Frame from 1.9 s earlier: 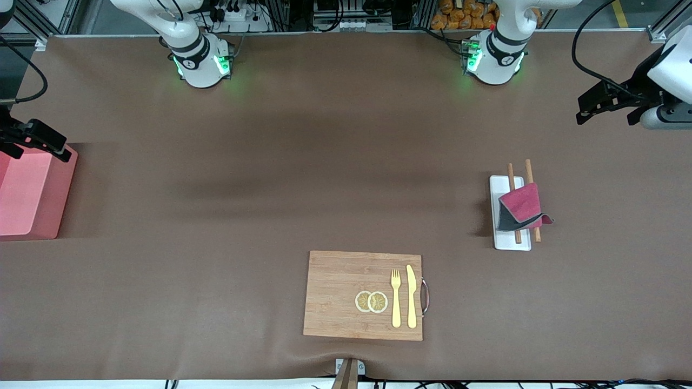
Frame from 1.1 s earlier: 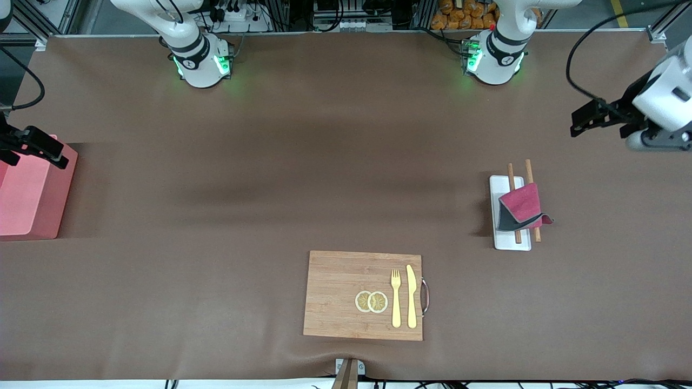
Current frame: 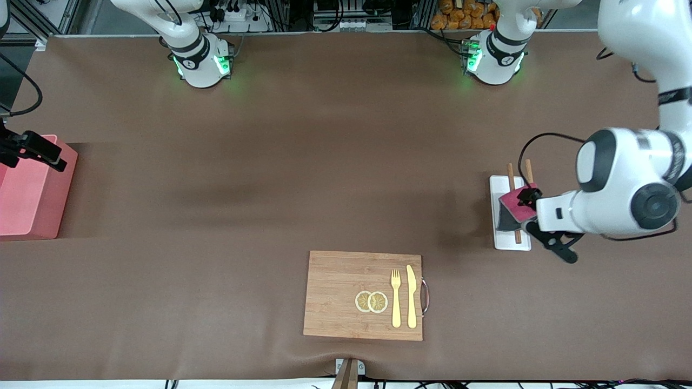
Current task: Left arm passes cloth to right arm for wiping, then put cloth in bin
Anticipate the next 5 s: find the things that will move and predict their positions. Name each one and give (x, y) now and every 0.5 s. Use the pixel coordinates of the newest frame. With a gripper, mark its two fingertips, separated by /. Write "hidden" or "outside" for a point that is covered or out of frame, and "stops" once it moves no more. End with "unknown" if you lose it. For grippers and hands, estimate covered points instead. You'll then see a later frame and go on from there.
pink and grey cloth: (522, 207) (522, 207) (522, 207) (522, 207) (522, 207) (522, 206) (524, 204) (532, 198) (533, 191) (431, 169) (346, 154)
robot's left gripper: (522, 203)/(550, 224) (505, 215)/(526, 241) (502, 216)/(522, 241) (509, 213)/(528, 239) (509, 209)/(527, 233) (514, 217)/(521, 225) (524, 218)/(524, 219) (542, 200)/(543, 201) (539, 179)/(540, 179) (438, 153)/(439, 153) (335, 135)/(336, 135)
robot's right gripper: (19, 164)/(62, 167) (19, 164)/(62, 168) (19, 164)/(63, 168) (19, 164)/(63, 168) (21, 166)/(65, 169) (23, 167)/(66, 170) (23, 168)/(66, 171) (24, 168)/(66, 171) (25, 168)/(66, 171) (68, 153)/(100, 167) (146, 148)/(166, 173)

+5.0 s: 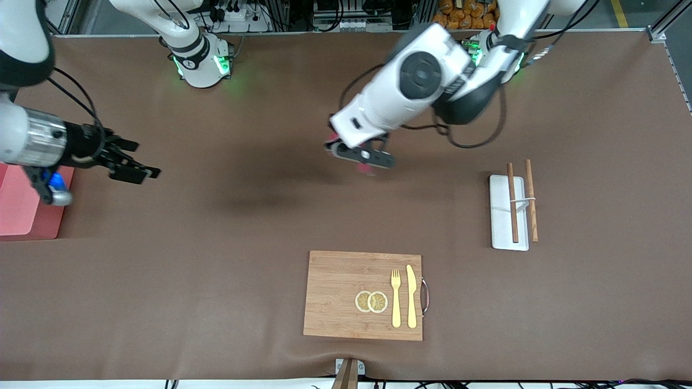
pink and grey cloth: (350, 155) (305, 148) (270, 135) (269, 135) (272, 139) (278, 143) (271, 142) (254, 176) (218, 197) (176, 212) (134, 210)
robot's left gripper: (344, 136)/(344, 137) (290, 131)/(291, 131) (255, 121)/(257, 121) (253, 123)/(254, 123) (252, 124)/(253, 124) (252, 124)/(253, 124) (251, 126)/(256, 126) (276, 147)/(307, 147) (411, 210)/(442, 197) (526, 209)/(560, 200) (587, 148)/(632, 151)
robot's right gripper: (139, 148)/(159, 172) (190, 161)/(206, 189) (224, 149)/(238, 180) (232, 135)/(247, 166) (243, 125)/(259, 156) (253, 130)/(260, 144) (250, 141)/(250, 142) (233, 164)/(234, 165) (214, 198)/(215, 199) (140, 207)/(141, 207) (59, 205)/(60, 205)

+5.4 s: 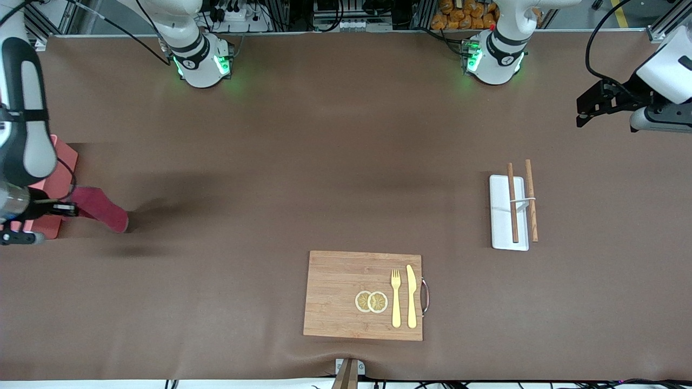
pink and grey cloth: (101, 209) (154, 217) (210, 211) (159, 197) (64, 172) (19, 173) (15, 190) (21, 201) (24, 206) stops
robot's left gripper: (580, 124)/(629, 128) (571, 133)/(618, 136) (572, 149)/(618, 149) stops
robot's right gripper: (74, 212)/(76, 212) (139, 217)/(140, 218) (198, 211)/(199, 212) (155, 199)/(157, 200) (26, 170)/(28, 170) outside outside/(1, 197) outside/(5, 190) outside/(28, 187) (65, 202)/(97, 205) (79, 192)/(111, 197)

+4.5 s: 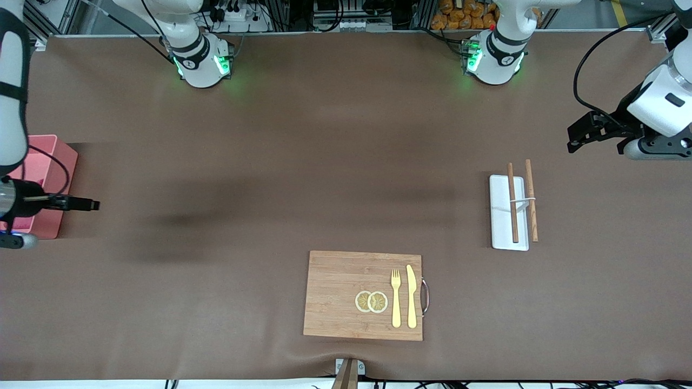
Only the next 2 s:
robot's right gripper: (65, 202)/(97, 205) (79, 192)/(111, 197) (45, 174)/(80, 179) (29, 175)/(65, 180) (25, 177)/(67, 183)

